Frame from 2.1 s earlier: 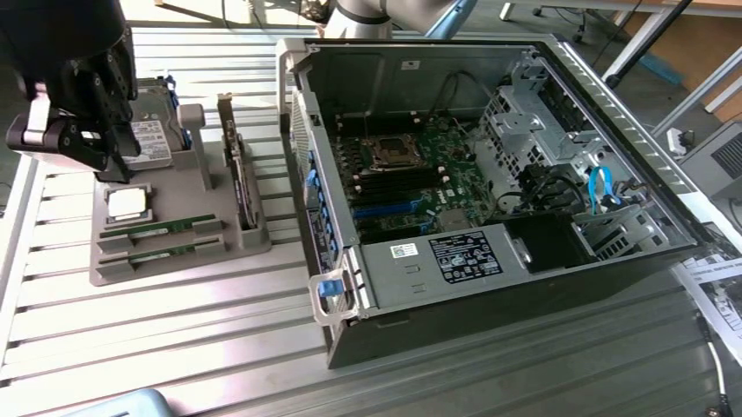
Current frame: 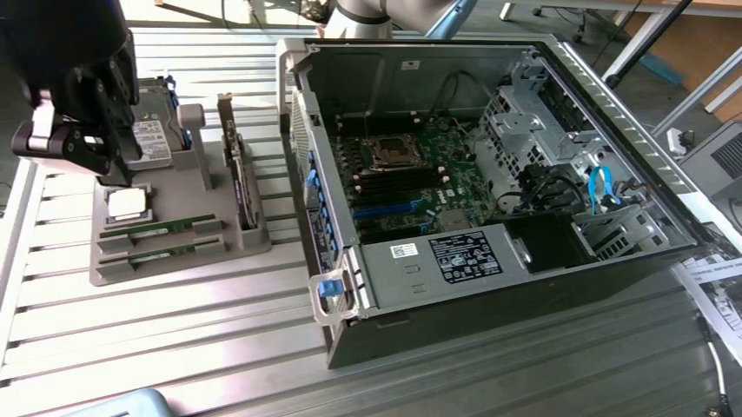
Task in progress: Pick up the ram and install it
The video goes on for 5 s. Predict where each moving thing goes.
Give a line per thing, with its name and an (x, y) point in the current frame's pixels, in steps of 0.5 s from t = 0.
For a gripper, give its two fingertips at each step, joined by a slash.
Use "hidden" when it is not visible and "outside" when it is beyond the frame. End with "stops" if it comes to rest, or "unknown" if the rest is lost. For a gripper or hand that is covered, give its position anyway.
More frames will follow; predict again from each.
black robot gripper: (116, 183)/(129, 159) (117, 185)/(130, 161) (118, 187)/(131, 163) (119, 189)/(132, 164) (121, 191)/(133, 166) (122, 193)/(134, 167) (122, 194)/(135, 169) (123, 196)/(136, 170) stops

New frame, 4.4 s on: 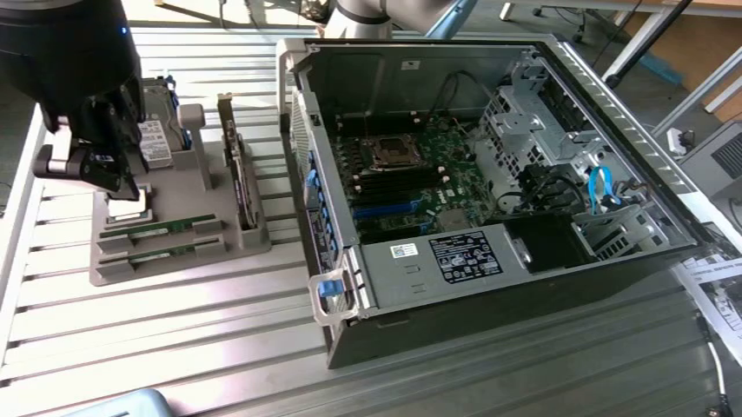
black robot gripper: (125, 198)/(137, 174) (126, 200)/(137, 175) (126, 202)/(138, 176) (127, 203)/(139, 178) (128, 204)/(140, 179) (129, 205)/(140, 181) (130, 207)/(141, 182) (131, 208)/(142, 184) stops

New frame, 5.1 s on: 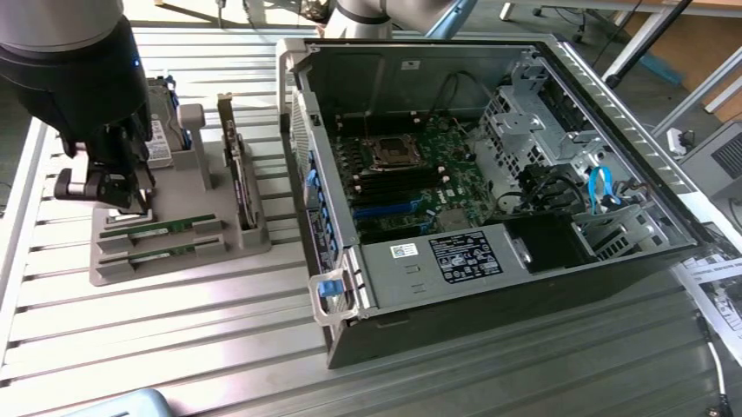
black robot gripper: (133, 213)/(144, 189) (135, 215)/(144, 190) (136, 216)/(145, 191) (137, 217)/(146, 193) (138, 219)/(147, 194) (139, 220)/(148, 196) (139, 222)/(149, 197) (141, 223)/(150, 199) stops

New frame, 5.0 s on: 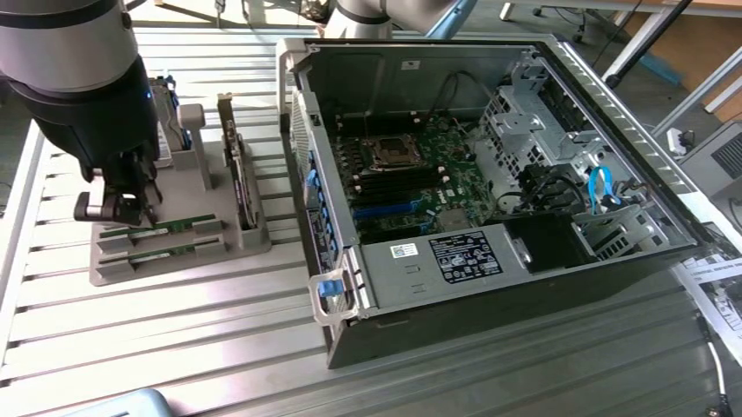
black robot gripper: (143, 228)/(152, 204) (143, 230)/(153, 206) (144, 231)/(154, 207) (145, 232)/(154, 208) (147, 233)/(155, 209) (147, 234)/(156, 210) (148, 236)/(156, 211) (149, 237)/(157, 213) stops

